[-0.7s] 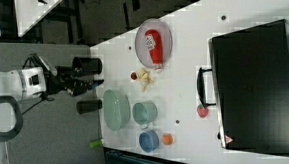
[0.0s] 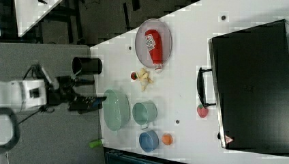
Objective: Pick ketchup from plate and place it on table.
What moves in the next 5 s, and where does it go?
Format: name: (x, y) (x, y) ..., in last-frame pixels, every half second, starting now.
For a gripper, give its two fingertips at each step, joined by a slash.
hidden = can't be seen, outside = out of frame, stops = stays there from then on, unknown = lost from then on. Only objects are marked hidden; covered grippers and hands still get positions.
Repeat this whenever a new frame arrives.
red ketchup bottle: (154, 48) (154, 48) (154, 48) (154, 48) (154, 47) (155, 46) (152, 47) (144, 52) (137, 59) (136, 74) (149, 89)
black robot gripper: (107, 98)/(95, 82) (124, 86)/(115, 76) (141, 74)/(134, 69) (152, 64)/(147, 62) (156, 56)/(151, 54) (160, 49)/(156, 47) (159, 46)/(155, 44) (151, 51)/(147, 49) (144, 58)/(140, 56) (143, 75)/(139, 73) (156, 92)/(153, 89)

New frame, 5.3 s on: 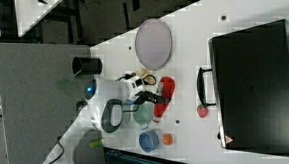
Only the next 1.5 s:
red ketchup bottle: (163, 97) (173, 98) (175, 99) (174, 100)
black robot gripper: (170, 101)/(167, 98) (175, 101)/(172, 99) (162, 94)/(154, 88) (147, 86)/(135, 77)

